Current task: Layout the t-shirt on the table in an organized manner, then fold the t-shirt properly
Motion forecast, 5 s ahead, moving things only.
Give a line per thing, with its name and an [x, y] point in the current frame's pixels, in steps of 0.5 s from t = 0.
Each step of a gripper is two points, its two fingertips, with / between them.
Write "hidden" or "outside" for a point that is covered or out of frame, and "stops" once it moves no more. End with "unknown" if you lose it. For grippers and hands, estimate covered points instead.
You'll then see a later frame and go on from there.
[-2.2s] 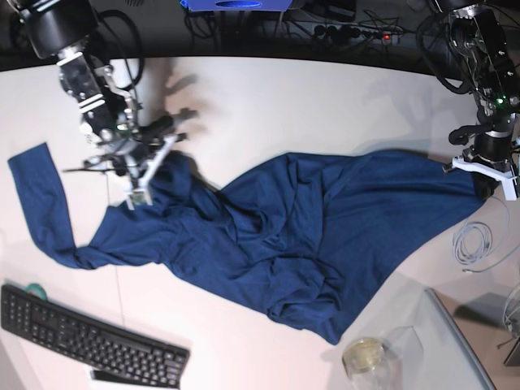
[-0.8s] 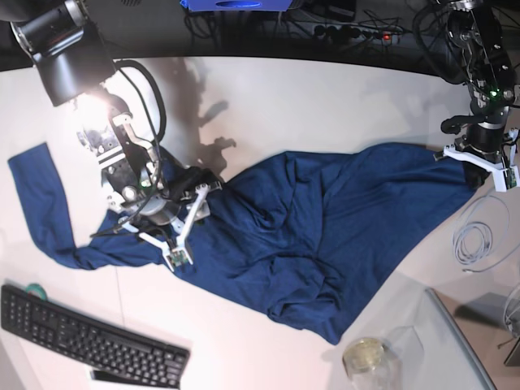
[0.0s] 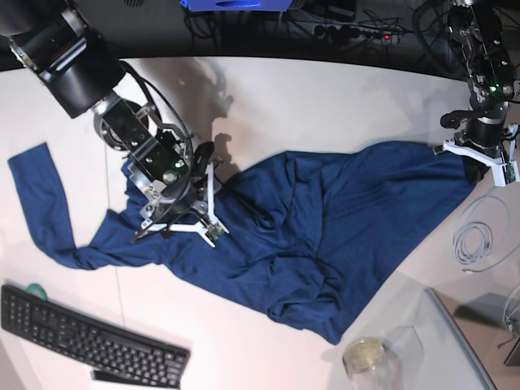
blue long-sleeve t-shirt: [266, 228] [266, 228] [263, 210] [251, 181] [248, 175] [246, 184] [243, 196] [241, 199] [240, 198] [233, 191] [231, 185]
robot's left gripper: [473, 177]/[472, 178] [472, 176]/[471, 176] [509, 185]/[508, 185] [504, 175]/[503, 175] [503, 171]/[502, 172] [498, 169]/[497, 169] [468, 170]/[467, 170] [467, 171]/[466, 171] [468, 171]/[467, 171] [478, 177]/[477, 177] [479, 176]/[478, 176]
robot's right gripper: [207, 211]/[186, 229] [207, 213]/[206, 214] [207, 146]/[205, 147] [164, 94]/[156, 98] [112, 140]/[110, 141] [105, 193]/[104, 194] [90, 188]/[72, 192] [118, 175]/[85, 179] [105, 155]/[105, 155] [115, 80]/[115, 80] [93, 108]/[71, 111]

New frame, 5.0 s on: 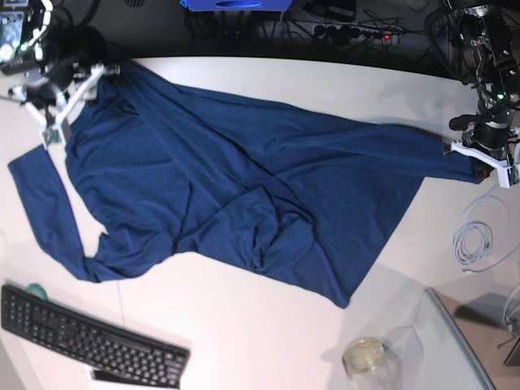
blue long-sleeve t-shirt: [231, 185] [232, 191] [231, 199] [231, 203] [231, 203] [231, 203] [231, 203] [231, 203] [229, 193] [228, 183] [226, 180]
robot's left gripper: [479, 176]/[478, 176] [475, 175]/[474, 176] [463, 175]/[462, 175] [468, 175]/[467, 176] [468, 174]/[467, 175] [467, 174]/[466, 174] [467, 174]/[466, 174] [467, 170]/[466, 170] [467, 169]/[466, 169] [468, 171]/[467, 171] [461, 153]/[460, 154]
robot's right gripper: [93, 108]/[71, 111] [79, 175]/[78, 175] [79, 228]/[77, 228] [133, 195]/[104, 207] [171, 177]/[146, 189] [165, 160]/[165, 161] [169, 163]/[153, 172] [156, 155]/[150, 159] [151, 100]/[150, 100] [121, 68]/[121, 69] [106, 130]/[91, 138]

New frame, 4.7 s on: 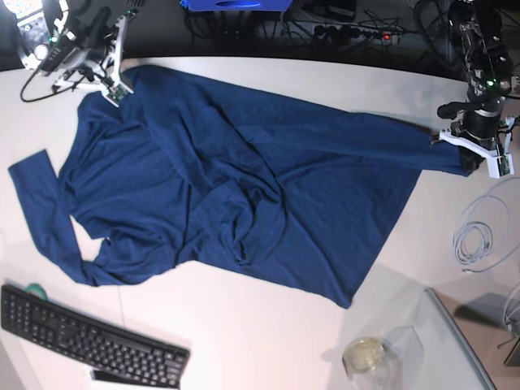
blue long-sleeve t-shirt: [227, 181] [225, 180] [224, 183] [223, 181] [222, 179] [222, 179] [222, 179] [218, 168] [210, 167] stops
robot's left gripper: [468, 167]/[467, 168] [455, 144]/[454, 144] [442, 120]/[441, 121] [429, 97]/[428, 97] [423, 96]/[422, 96] [425, 99]/[424, 99] [427, 98]/[426, 99] [427, 100]/[426, 100] [435, 115]/[434, 116] stops
robot's right gripper: [123, 64]/[121, 65] [119, 138]/[118, 139] [105, 158]/[105, 159] [82, 158]/[81, 158] [56, 147]/[33, 145] [118, 146]/[91, 155] [143, 126]/[119, 136] [120, 98]/[118, 99] [115, 108]/[95, 120] [139, 120]/[138, 120] [91, 103]/[90, 104]

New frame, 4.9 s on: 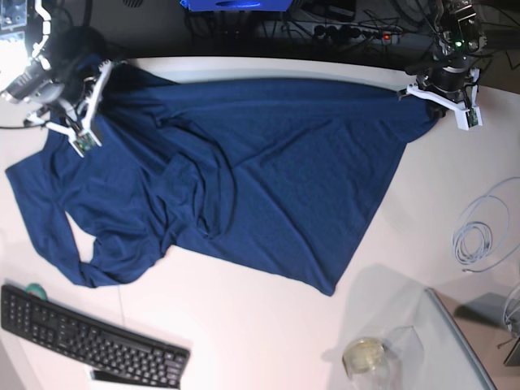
blue long-sleeve t-shirt: [207, 167] [206, 162] [205, 157] [204, 157] [204, 157] [203, 155] [204, 155] [206, 164] [207, 180] [208, 186] [207, 187]
robot's left gripper: [434, 115]/[433, 115] [419, 117]/[418, 118] [415, 121]/[414, 122] [419, 122]/[418, 122] [418, 119]/[417, 120] [418, 120]/[417, 120] [418, 122]/[417, 122] [416, 123]/[415, 124] [415, 140]/[414, 141] [393, 159]/[392, 159] [401, 148]/[400, 148]
robot's right gripper: [102, 114]/[101, 114] [113, 76]/[112, 77] [151, 73]/[133, 87] [191, 77]/[177, 95] [183, 69]/[170, 86] [165, 70]/[163, 72] [174, 63]/[159, 80] [95, 136]/[94, 137] [87, 205]/[86, 205] [78, 250]/[77, 251] [109, 170]/[77, 197]

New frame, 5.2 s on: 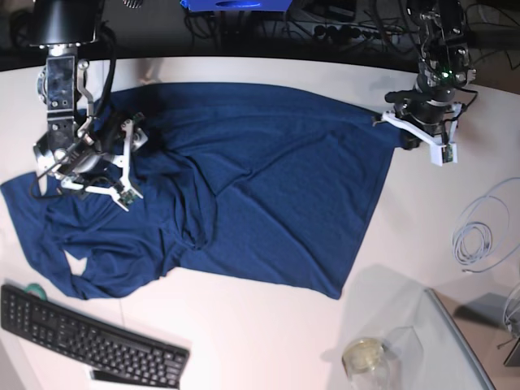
blue long-sleeve t-shirt: [206, 187] [206, 183] [205, 179] [203, 180] [201, 184] [202, 174] [202, 172] [202, 173] [202, 175] [202, 169] [202, 167]
robot's left gripper: [405, 145]/[404, 145] [406, 142]/[405, 143] [406, 138]/[405, 138] [405, 137]/[404, 137] [407, 129]/[406, 129] [410, 126]/[409, 126] stops
robot's right gripper: [136, 154]/[105, 178] [115, 157]/[113, 159] [96, 119]/[94, 121] [84, 83]/[63, 96] [54, 133]/[33, 138] [40, 104]/[16, 111] [134, 116]/[113, 132] [122, 96]/[122, 96] [104, 66]/[104, 67] [121, 50]/[121, 51] [83, 103]/[65, 112]

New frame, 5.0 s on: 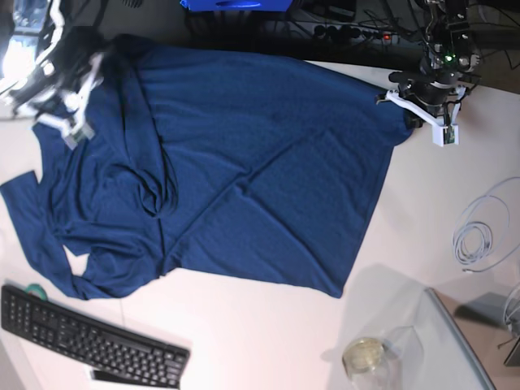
blue long-sleeve t-shirt: [202, 167] [203, 169] [208, 183] [208, 184] [208, 184] [208, 184] [208, 183] [207, 182] [204, 185] [194, 210] [177, 292]
robot's left gripper: [410, 124]/[409, 124] [410, 124]/[409, 124] [399, 131]/[398, 131] [395, 128]/[394, 128] [395, 130]/[394, 130] [395, 130]/[394, 130] [395, 130]/[394, 130] [399, 137]/[398, 137] [399, 125]/[398, 125] [381, 243]/[379, 243] outside
robot's right gripper: [92, 90]/[71, 101] [65, 149]/[65, 149] [76, 198]/[75, 198] [8, 212]/outside [64, 108]/[41, 94] [86, 122]/[72, 104] [103, 131]/[88, 116] [97, 106]/[97, 105] [77, 100]/[76, 99] [43, 208]/[42, 207] outside

